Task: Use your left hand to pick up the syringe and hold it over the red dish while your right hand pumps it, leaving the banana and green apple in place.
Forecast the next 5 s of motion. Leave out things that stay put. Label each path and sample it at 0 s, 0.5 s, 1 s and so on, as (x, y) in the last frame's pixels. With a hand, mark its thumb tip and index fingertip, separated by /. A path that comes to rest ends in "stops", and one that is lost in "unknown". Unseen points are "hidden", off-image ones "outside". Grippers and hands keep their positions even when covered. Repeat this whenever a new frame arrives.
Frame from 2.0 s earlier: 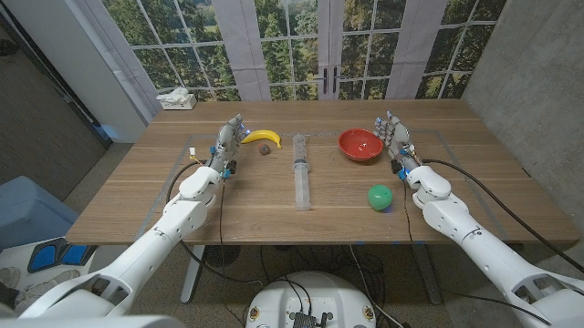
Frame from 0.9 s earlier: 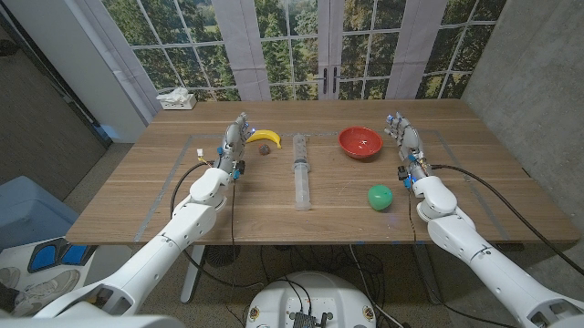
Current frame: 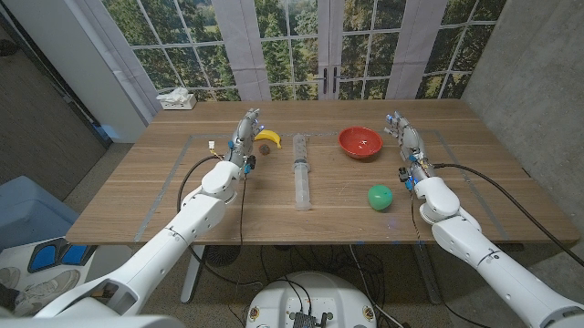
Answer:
left hand: (263, 127)/(258, 110) (268, 127)/(270, 109) (275, 125)/(281, 108) (279, 119)/(289, 108) (283, 123)/(295, 111) (287, 126)/(300, 114) (288, 130)/(303, 119) (290, 135)/(305, 124) (292, 139)/(308, 130) (293, 143)/(309, 135) (293, 145)/(310, 139)
right hand: (385, 129)/(389, 117) (388, 131)/(391, 118) (390, 132)/(393, 118) (391, 131)/(395, 118) (394, 132)/(397, 119) (396, 132)/(400, 119) (397, 132)/(401, 120) (399, 133)/(402, 120) stops

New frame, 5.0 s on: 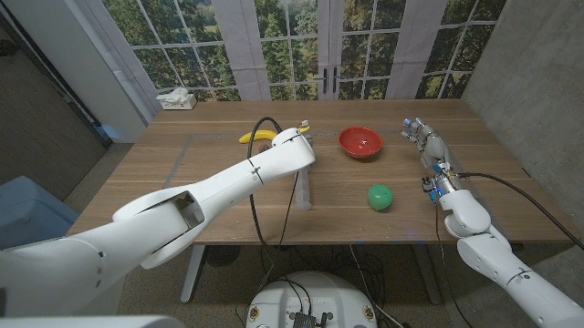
clear plastic syringe: (301, 170) (301, 170) (298, 169) (294, 168) (292, 168) (297, 167) (295, 167) (294, 167) (296, 165) (299, 162) (304, 158)
left hand: (293, 145)/(310, 139) (292, 146)/(309, 143) (292, 144)/(308, 143) (291, 143)/(307, 143) (292, 140)/(306, 143) (294, 136)/(307, 141) (291, 134)/(304, 140) (290, 134)/(303, 140) (292, 130)/(304, 137) (295, 124)/(306, 133) (303, 121)/(312, 130)
right hand: (402, 133)/(406, 121) (404, 134)/(408, 121) (406, 134)/(410, 121) (407, 134)/(412, 122) (409, 134)/(414, 122) (410, 133)/(415, 121) stops

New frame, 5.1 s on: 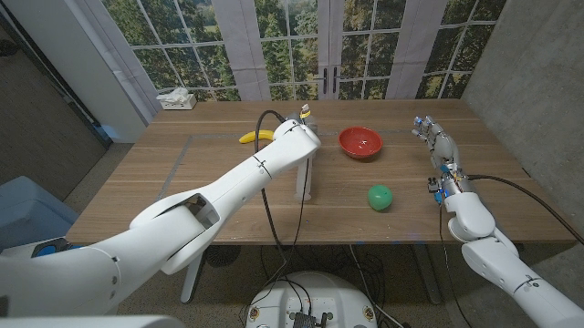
clear plastic syringe: (306, 157) (312, 153) (318, 152) (323, 153) (327, 153) (332, 155) (338, 155) (345, 154) (352, 153) (361, 153) (369, 154)
left hand: (305, 120)/(313, 129) (314, 119)/(318, 128) (321, 119)/(324, 129) (326, 120)/(329, 131) (329, 122)/(334, 132) (333, 124)/(340, 132) (338, 126)/(346, 134) (341, 127)/(350, 135) (346, 128)/(355, 138) (353, 129)/(360, 140) (358, 132)/(364, 144)
right hand: (413, 131)/(418, 119) (414, 132)/(419, 120) (415, 133)/(420, 121) (415, 133)/(419, 121) (416, 133)/(420, 121) (417, 133)/(421, 121) (418, 133)/(422, 121) (420, 132)/(423, 120) (420, 132)/(423, 120) (425, 131)/(427, 120) (430, 130)/(430, 118)

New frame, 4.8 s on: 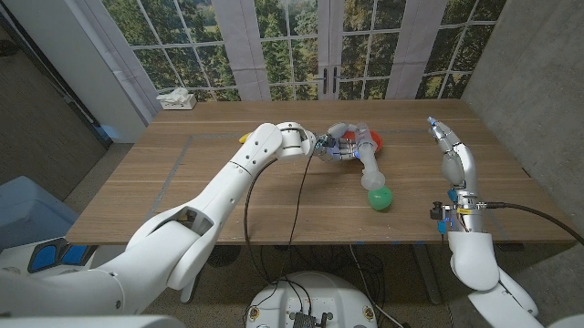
clear plastic syringe: (367, 153) (372, 156) (376, 158) (378, 155) stops
right hand: (430, 130)/(430, 119) (429, 129)/(430, 116) (428, 128)/(431, 113) (417, 130)/(425, 112) (403, 133)/(416, 111) (391, 139)/(407, 113) (377, 142)/(395, 114) (367, 143)/(384, 115) (362, 142)/(379, 115) (360, 140)/(375, 114) (358, 139)/(372, 113)

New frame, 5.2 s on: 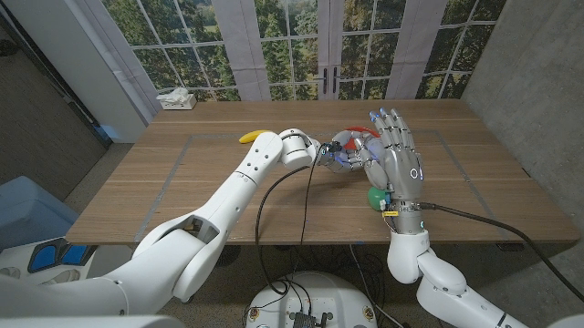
clear plastic syringe: (377, 151) (375, 150) (374, 149) (373, 148) (372, 147) (370, 147) (370, 146) stops
right hand: (357, 139)/(371, 113) (355, 138)/(369, 112) (353, 137)/(367, 111) (351, 136)/(364, 111) (349, 136)/(362, 111) stops

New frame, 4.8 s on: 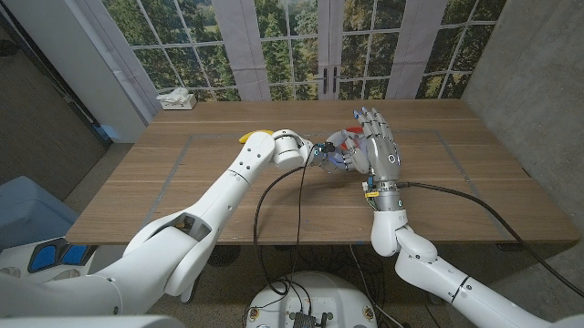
clear plastic syringe: (366, 146) (365, 145) (365, 144) (364, 143) (361, 141) (358, 140) (352, 137) (345, 134) (337, 132) (325, 136) (315, 140)
left hand: (352, 134)/(360, 149) (352, 133)/(360, 149) (355, 132)/(360, 148) (356, 130)/(360, 145) (352, 128)/(358, 141) (348, 126)/(355, 137) (341, 123)/(349, 131) (335, 120)/(344, 128) (327, 118)/(337, 126) (318, 119)/(327, 128) (310, 122)/(318, 132)
right hand: (345, 136)/(355, 112) (348, 129)/(360, 109) (359, 123)/(371, 104) (373, 118)/(385, 102) (386, 118)/(395, 105) (399, 118)/(406, 107) (406, 117)/(411, 108) (410, 118)/(412, 109) (413, 121)/(414, 111) (417, 124)/(418, 111) (418, 126)/(422, 110)

